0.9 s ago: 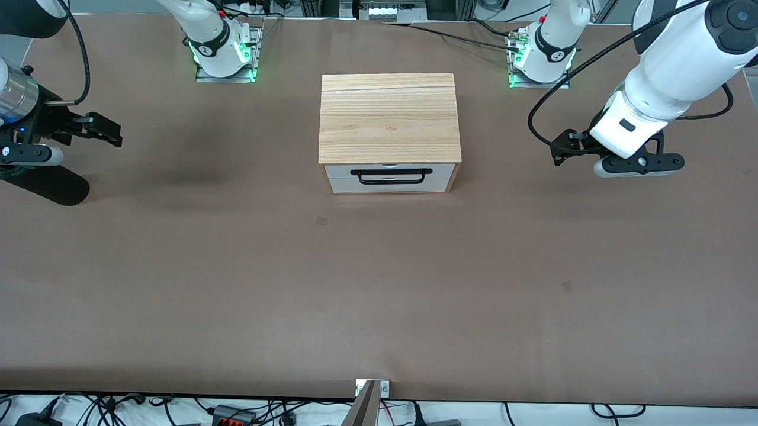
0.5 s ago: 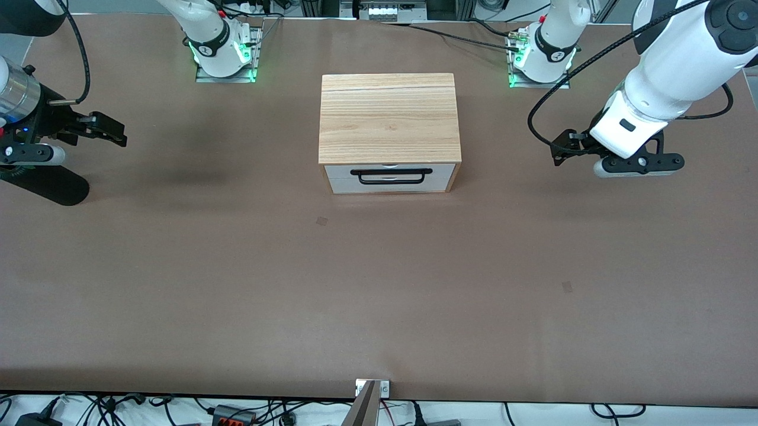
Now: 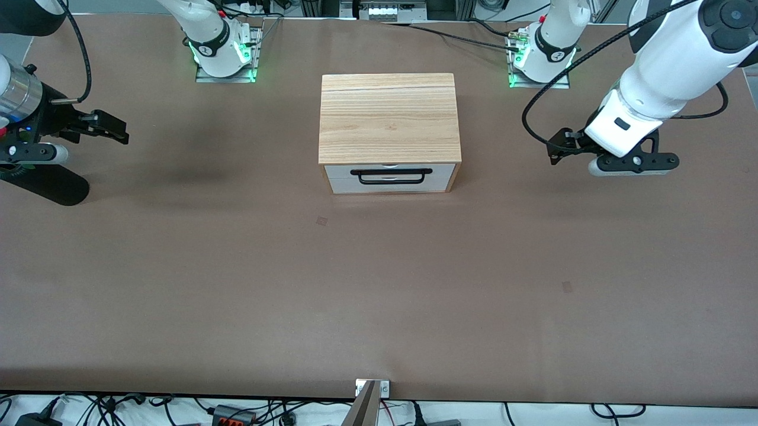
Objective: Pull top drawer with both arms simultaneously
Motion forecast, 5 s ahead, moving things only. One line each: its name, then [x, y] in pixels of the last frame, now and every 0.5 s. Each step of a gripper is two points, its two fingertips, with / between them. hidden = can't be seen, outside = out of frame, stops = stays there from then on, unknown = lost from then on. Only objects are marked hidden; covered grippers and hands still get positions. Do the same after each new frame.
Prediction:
robot's left gripper: [553, 161]/[596, 160] [512, 172]/[552, 174] [466, 182]/[502, 189] [445, 186]/[469, 203] [429, 181]/[438, 197] [426, 180]/[426, 189] [421, 181]/[419, 185] [416, 179]/[415, 182] stops
robot's right gripper: [80, 139]/[125, 140] [89, 133]/[133, 133] [147, 142]/[184, 138] [240, 170]/[266, 164] [298, 182]/[318, 174] [329, 193]/[339, 182] [363, 191]/[368, 180] [366, 191]/[369, 177] [375, 178]/[375, 172] [374, 177]/[374, 175] [374, 180]/[374, 177]

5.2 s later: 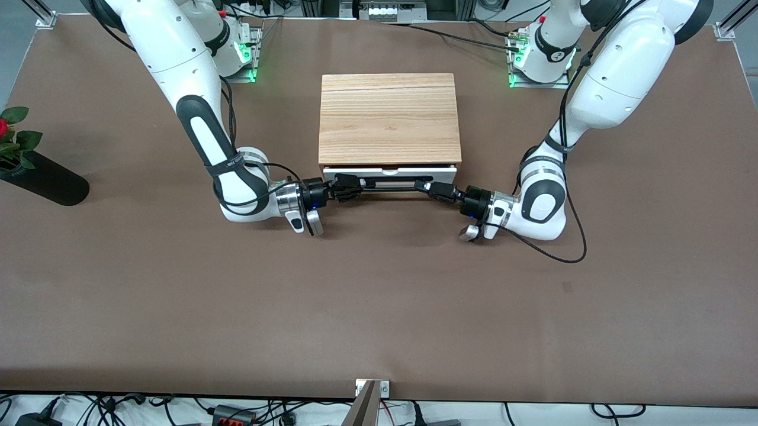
white-fronted wooden drawer with black handle: [390, 140] [390, 151] [390, 161] [391, 172] stops
robot's left gripper: [414, 184]/[414, 186] [416, 198]/[415, 200] [417, 214]/[417, 217] [419, 212]/[418, 218] [425, 213]/[423, 223] [434, 225]/[432, 239] [459, 230]/[470, 249] [511, 214]/[540, 240] [565, 196]/[609, 211] [564, 178]/[609, 186] [554, 154]/[598, 154]
robot's right gripper: [374, 184]/[375, 182] [376, 198]/[376, 197] [375, 216]/[376, 215] [356, 235]/[357, 230] [339, 243]/[343, 232] [298, 249]/[312, 236] [224, 250]/[254, 233] [132, 201]/[173, 187] [52, 147]/[102, 137] [38, 148]/[88, 140] [50, 135]/[97, 130]

